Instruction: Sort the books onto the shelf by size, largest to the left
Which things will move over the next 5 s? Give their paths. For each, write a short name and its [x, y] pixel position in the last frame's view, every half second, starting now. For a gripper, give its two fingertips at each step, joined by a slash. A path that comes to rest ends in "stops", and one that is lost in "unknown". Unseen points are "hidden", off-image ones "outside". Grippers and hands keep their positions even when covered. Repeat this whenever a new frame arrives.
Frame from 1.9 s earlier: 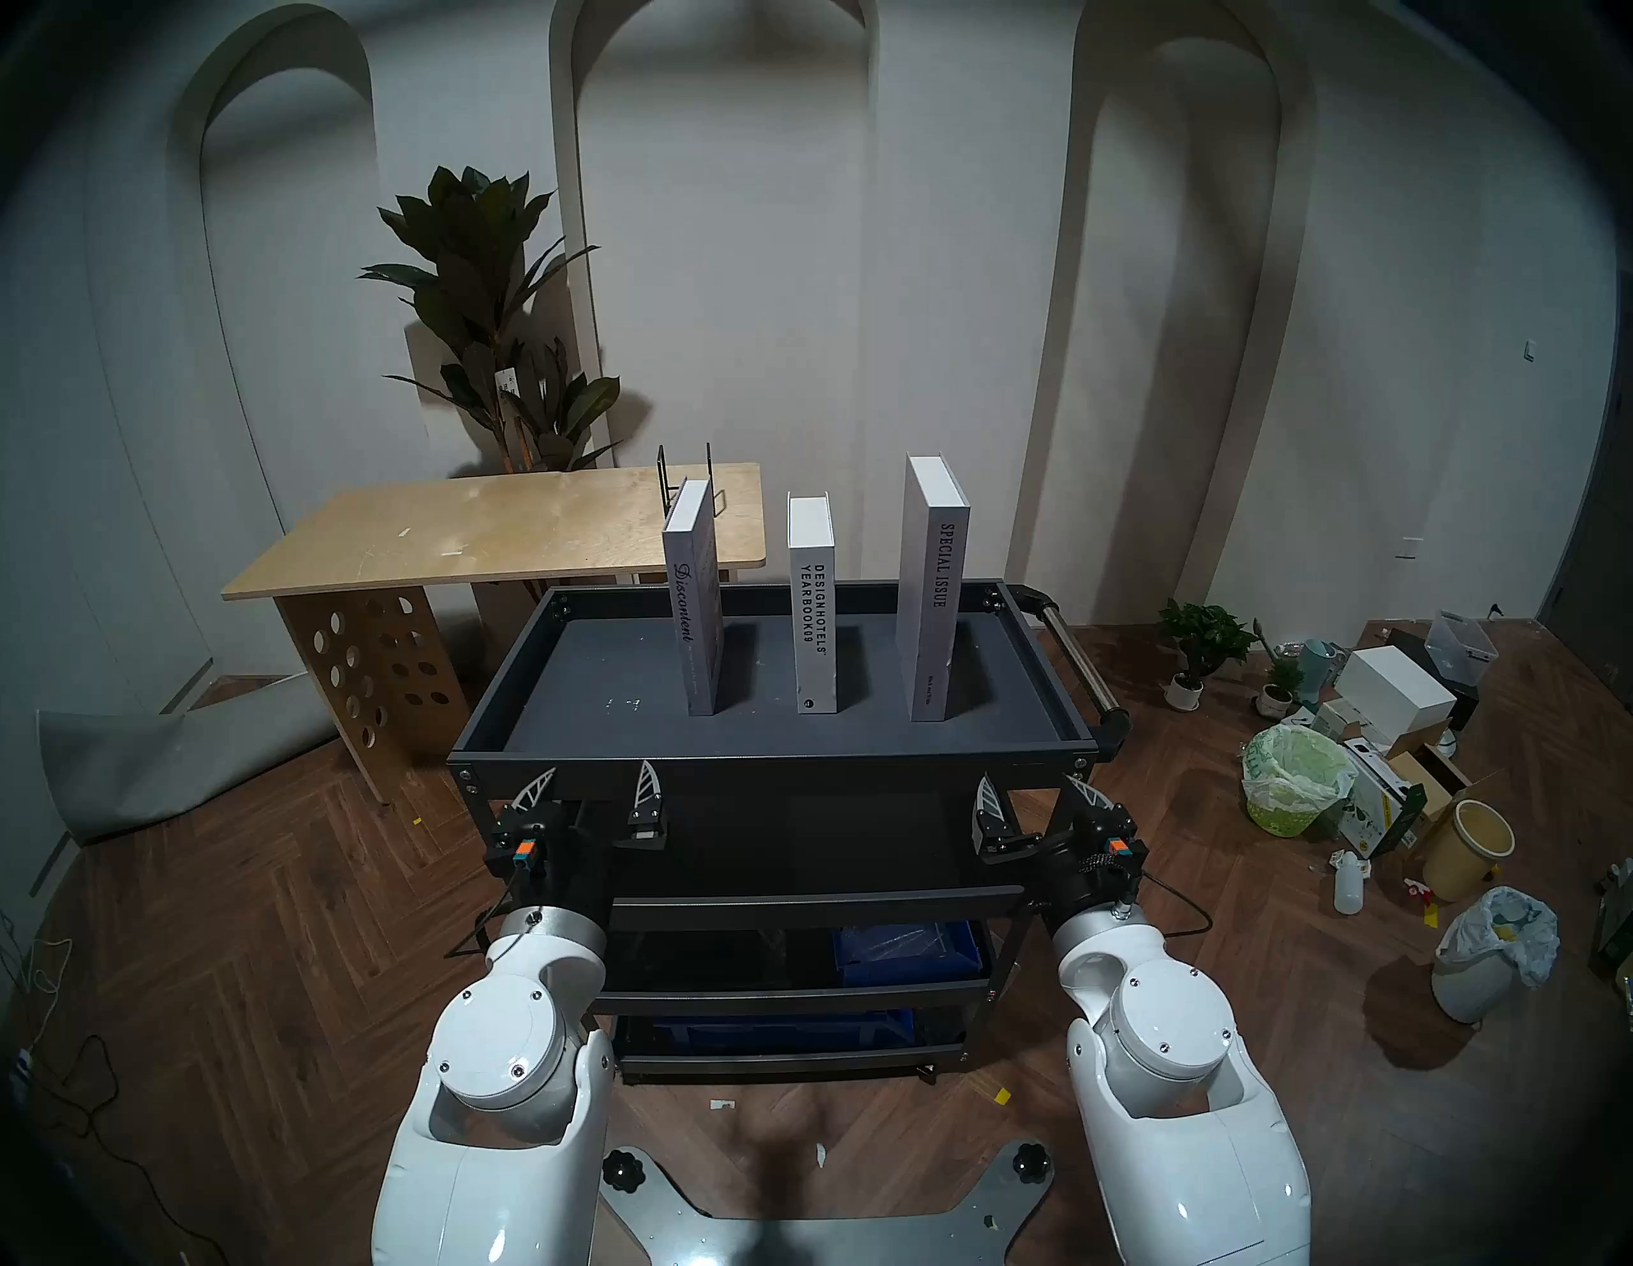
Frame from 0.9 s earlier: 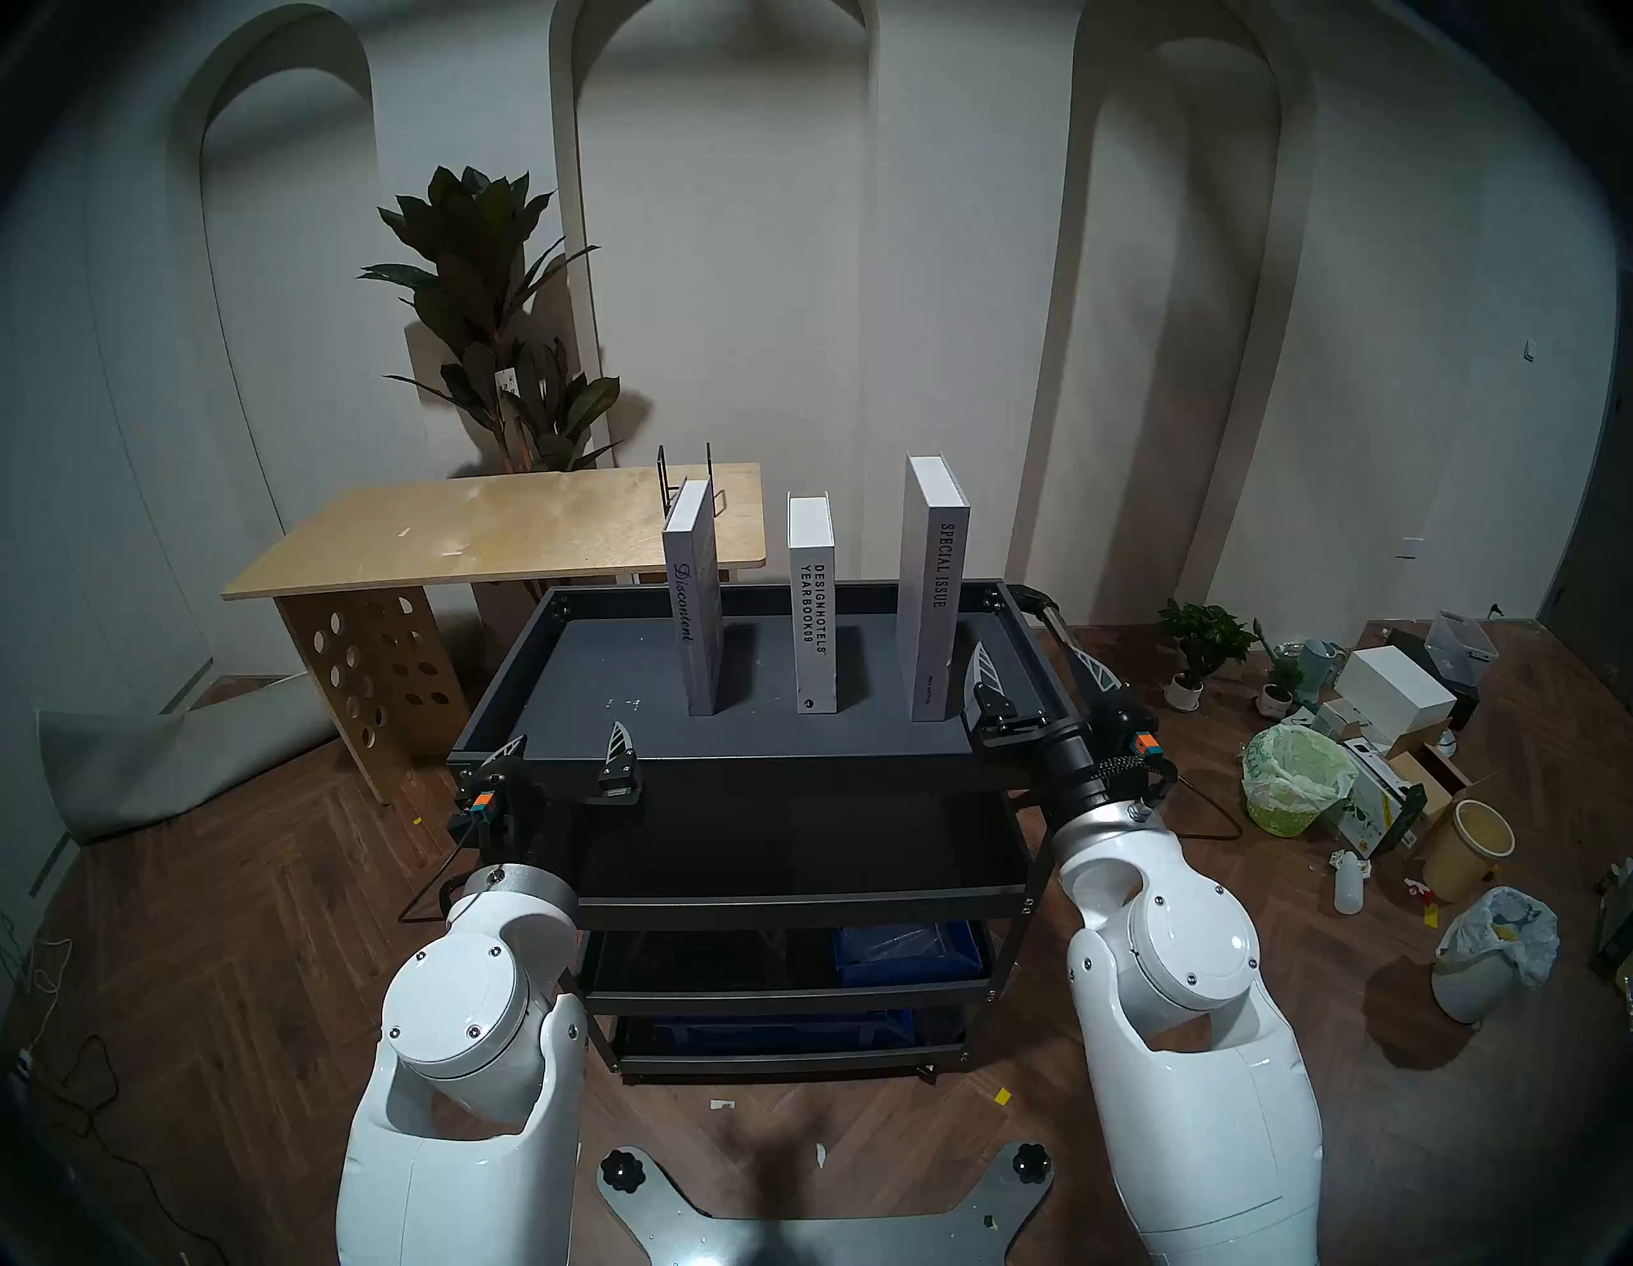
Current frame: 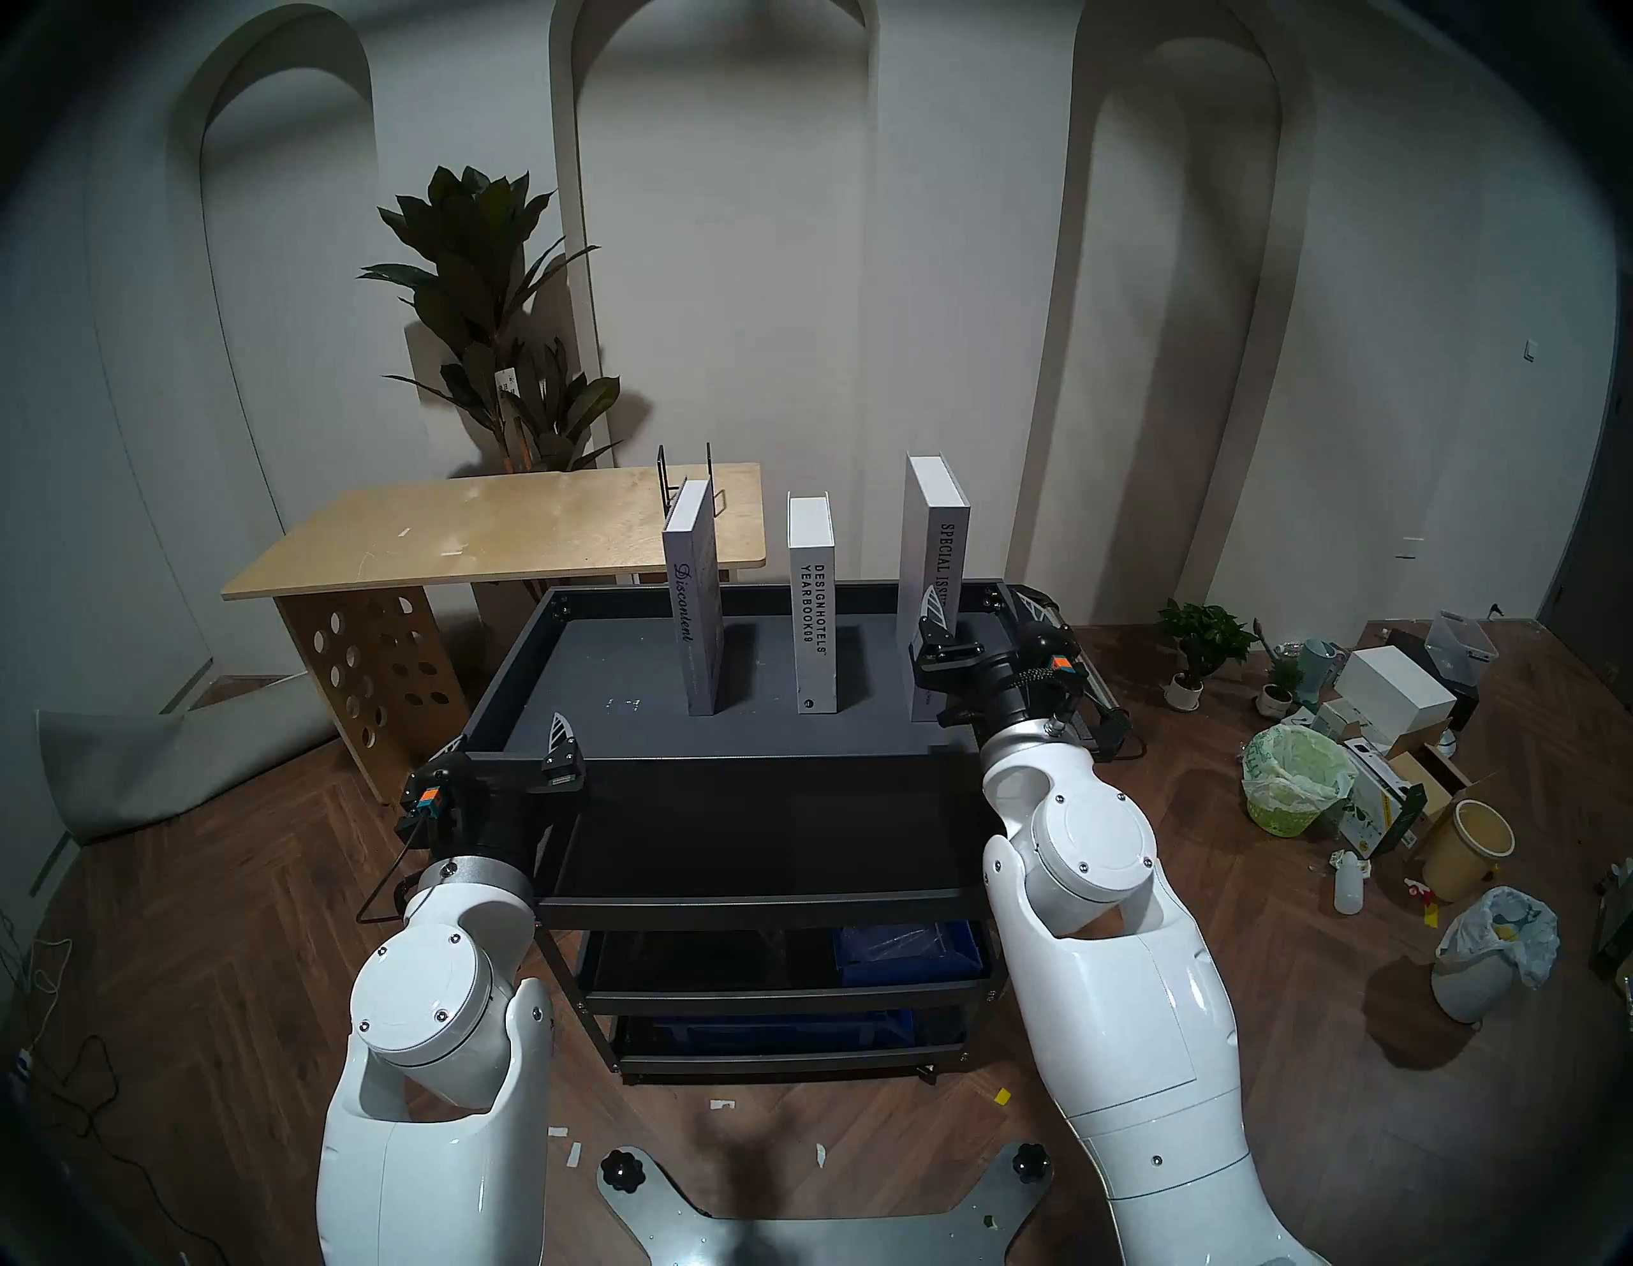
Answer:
large white-grey book: [931, 587] [931, 587] [931, 587] [939, 585] [948, 572] [956, 501] [929, 352] [822, 288] [638, 345] [603, 448] [595, 533]
robot's left gripper: [462, 740]/[548, 720] [444, 743]/[530, 721] [438, 745]/[523, 722] [446, 743]/[532, 720] [456, 741]/[542, 719] [453, 740]/[539, 718] [446, 740]/[532, 716] [417, 743]/[505, 716] [292, 757]/[381, 721] [240, 793]/[324, 751] [235, 811]/[315, 769]
robot's right gripper: [999, 593]/[922, 588] [975, 565]/[899, 558] [964, 547]/[889, 536] [966, 529]/[894, 517] [955, 513]/[922, 507] [979, 434]/[944, 425] [957, 255]/[916, 241] [853, 157]/[807, 141] [655, 223]/[607, 219] [552, 365]/[508, 372] [588, 453]/[549, 456]

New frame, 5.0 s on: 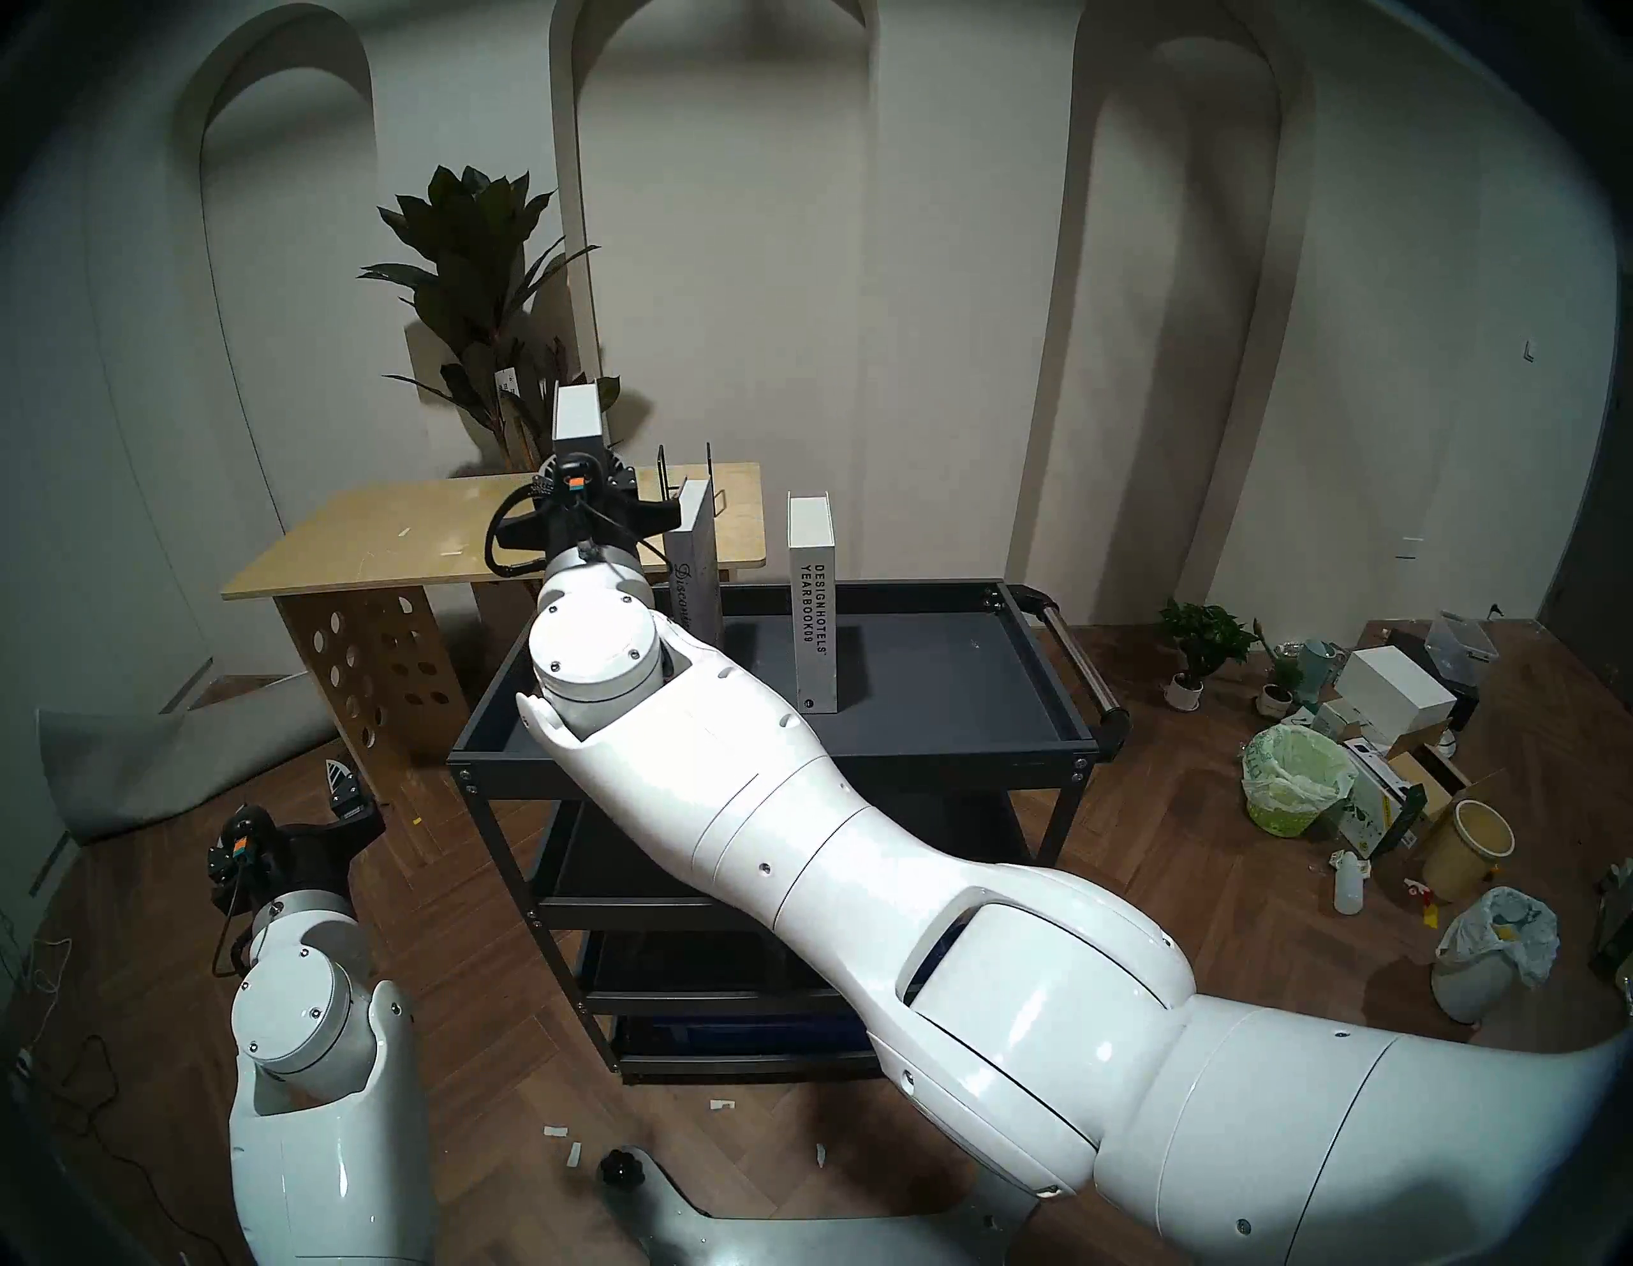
large white-grey book: [595, 533] [607, 569] [597, 579] [595, 582] [610, 595] stops
robot's left gripper: [235, 811]/[315, 769] [232, 817]/[309, 776] [219, 826]/[294, 784] [194, 843]/[265, 801] [179, 855]/[247, 813] [180, 860]/[246, 817] [182, 859]/[248, 818] [182, 859]/[248, 818] [182, 858]/[249, 817] [195, 849]/[264, 808] [230, 769]/[308, 732]
robot's right gripper: [588, 453]/[549, 456] [601, 495]/[563, 498] [588, 507]/[550, 510] [585, 511]/[548, 514] [601, 526]/[565, 528] [608, 533]/[574, 536] [606, 533]/[571, 536] [608, 539]/[561, 543] [616, 528]/[536, 535] [598, 464]/[513, 467] [626, 294]/[530, 272]

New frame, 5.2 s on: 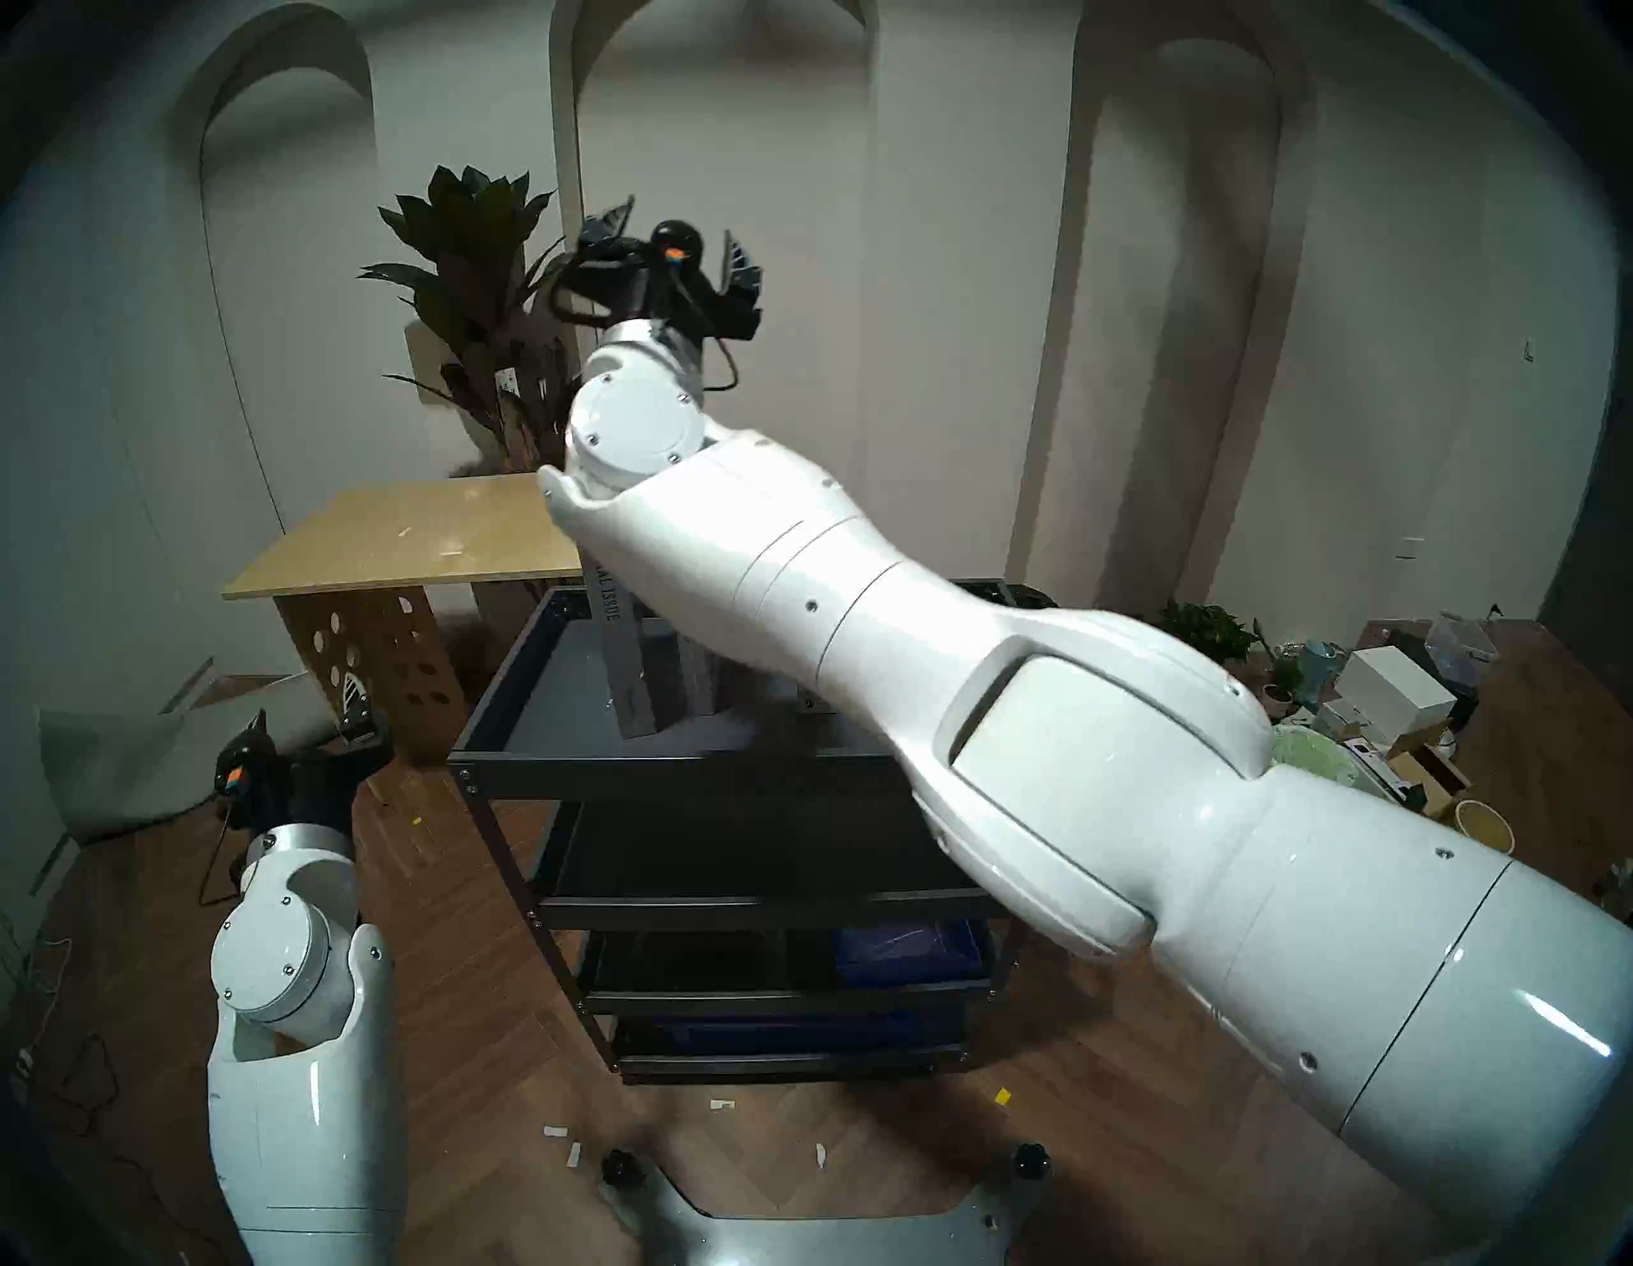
robot's left gripper: [251, 718]/[334, 683] [348, 638]/[436, 611] [481, 595]/[572, 578] [602, 568]/[697, 561] [600, 569]/[697, 570] [569, 553]/[668, 558] [581, 551]/[676, 562] [569, 556]/[657, 571] [534, 539]/[619, 553] [526, 522]/[610, 530] [535, 537]/[618, 533]
robot's right gripper: [705, 233]/[613, 202] [950, 280]/[877, 247] [1131, 420]/[1066, 395] [1274, 503]/[1209, 484] [1320, 509]/[1253, 497] [1270, 492]/[1202, 489] [1241, 487]/[1173, 493] [1233, 486]/[1166, 497] [1219, 484]/[1154, 502] [1197, 488]/[1135, 511] [1175, 486]/[1116, 515]

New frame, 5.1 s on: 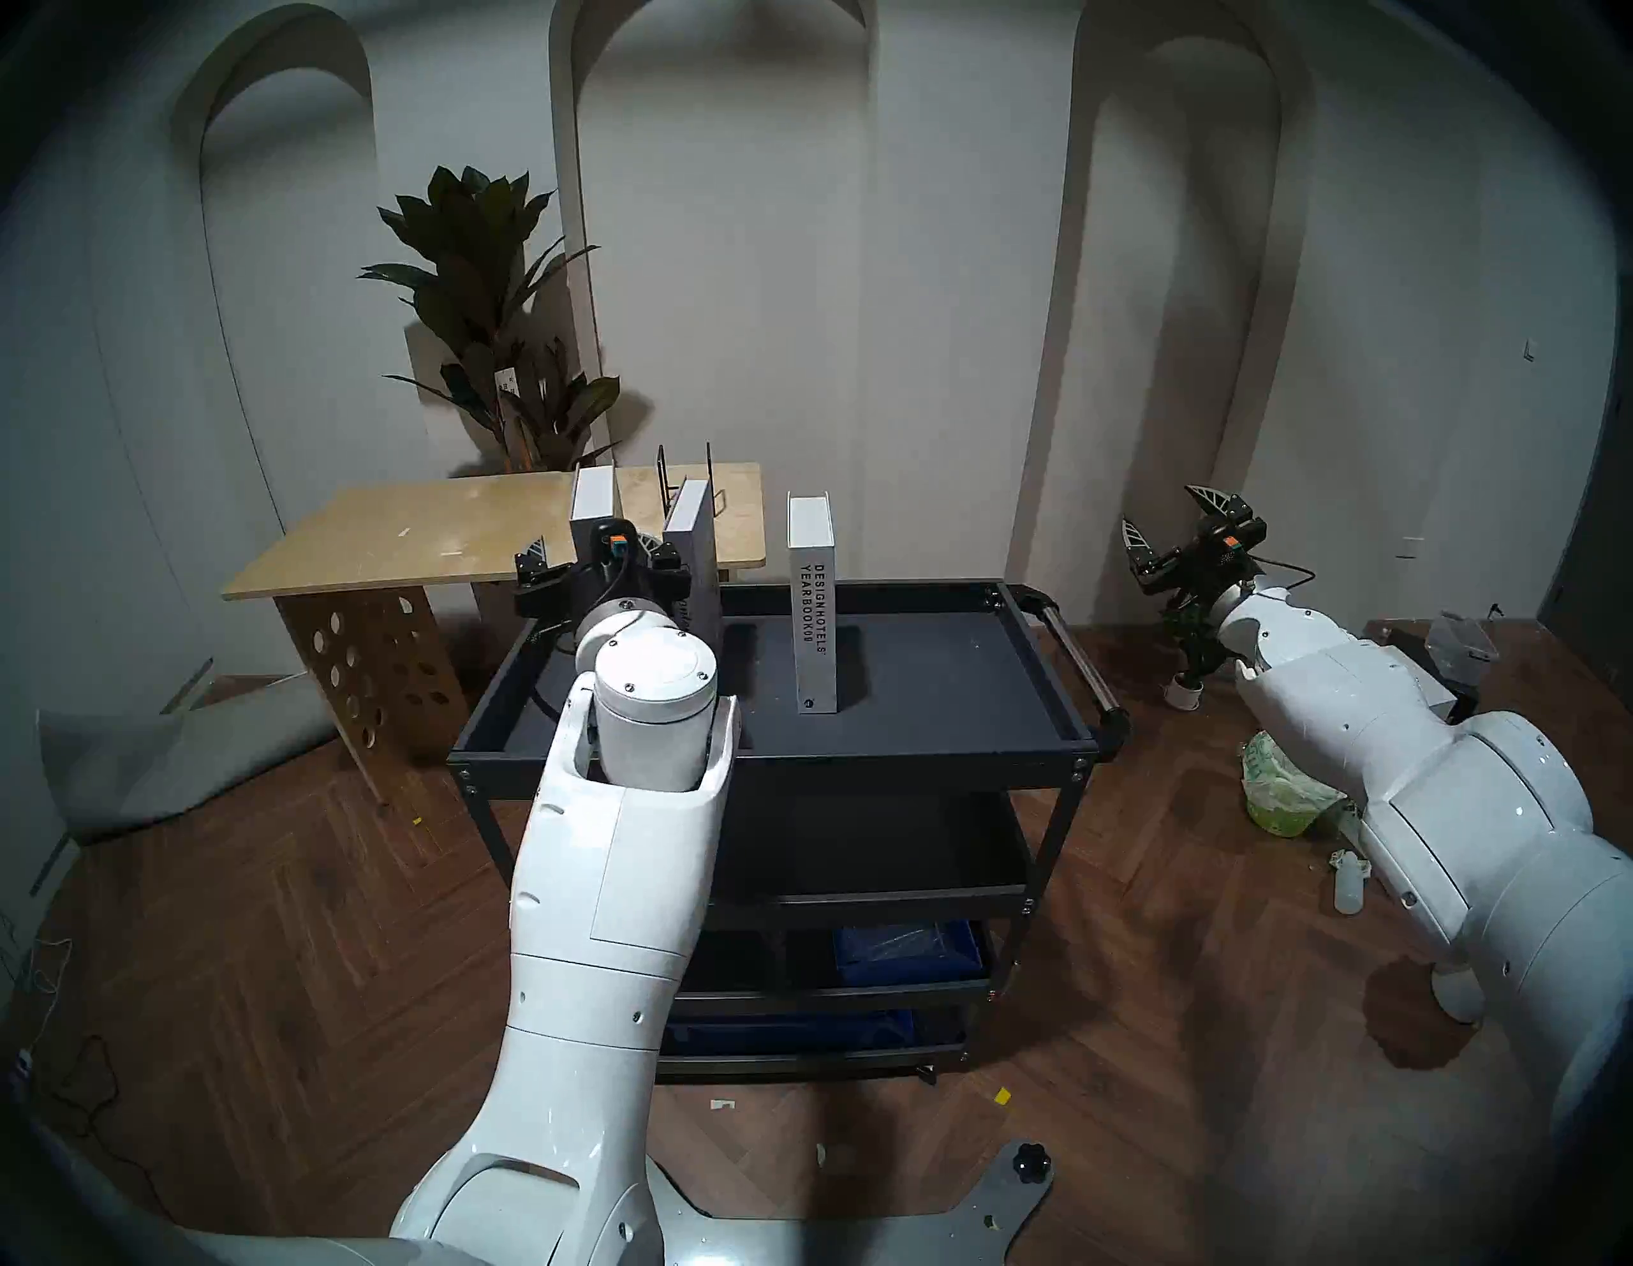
robot's left gripper: [535, 541]/[618, 535] [541, 562]/[599, 551] [555, 560]/[581, 554] [569, 554]/[595, 552] [572, 548]/[598, 549] [548, 544]/[573, 545] [538, 543]/[562, 543] [567, 545]/[592, 546] [566, 548]/[590, 549] [549, 550]/[573, 551] [541, 562]/[583, 564]
robot's right gripper: [1172, 485]/[1113, 515] [1160, 480]/[1104, 515] [1145, 487]/[1092, 527] [1132, 490]/[1083, 531] [1129, 500]/[1082, 537] [1129, 517]/[1082, 548] [1135, 519]/[1084, 542] [1165, 517]/[1106, 529] [1181, 530]/[1120, 538] stops

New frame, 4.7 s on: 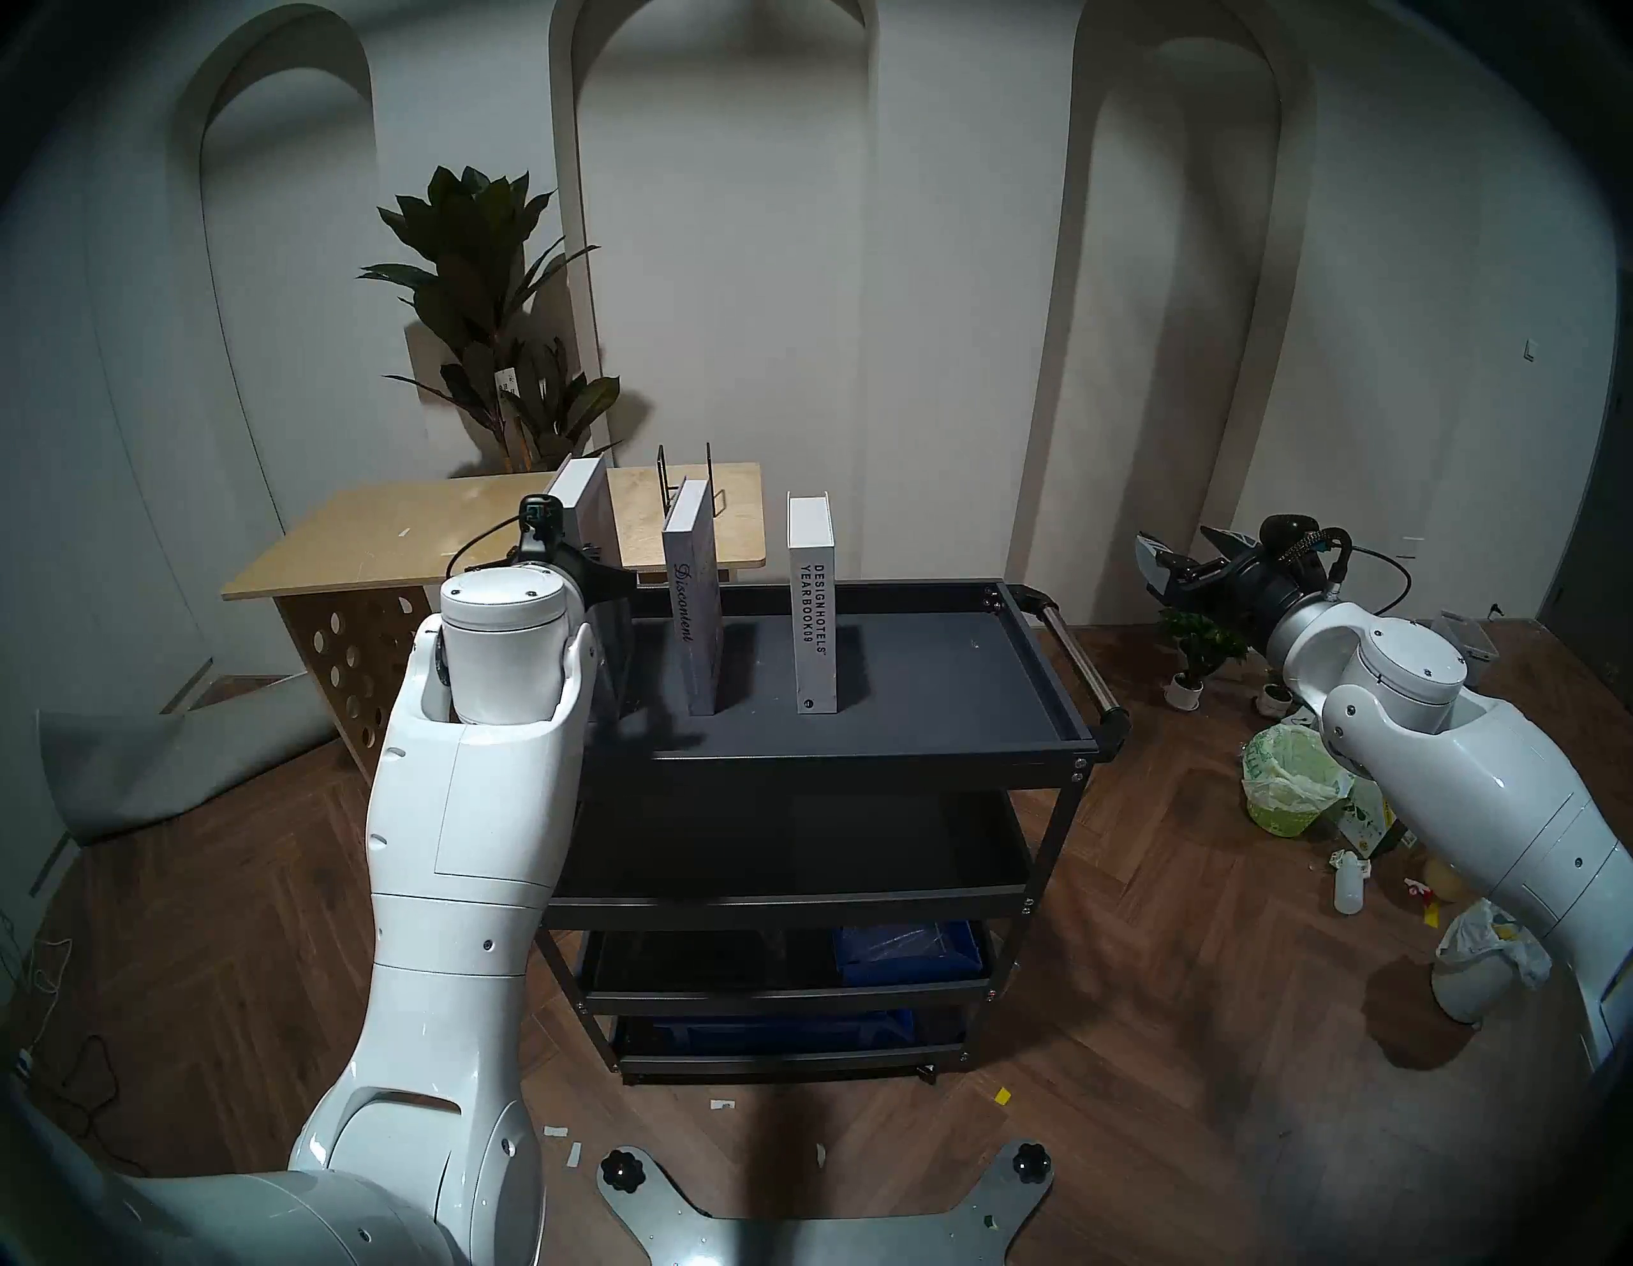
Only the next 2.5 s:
robot's left gripper: [544, 551]/[575, 552] [522, 560]/[599, 564] [475, 551]/[561, 554] [436, 607]/[525, 614] [416, 646]/[505, 655] [417, 639]/[502, 650]
robot's right gripper: [1187, 528]/[1126, 537] [1187, 529]/[1124, 538] [1145, 552]/[1087, 558] [1109, 558]/[1053, 556] [1061, 578]/[997, 581] [1064, 564]/[995, 566]

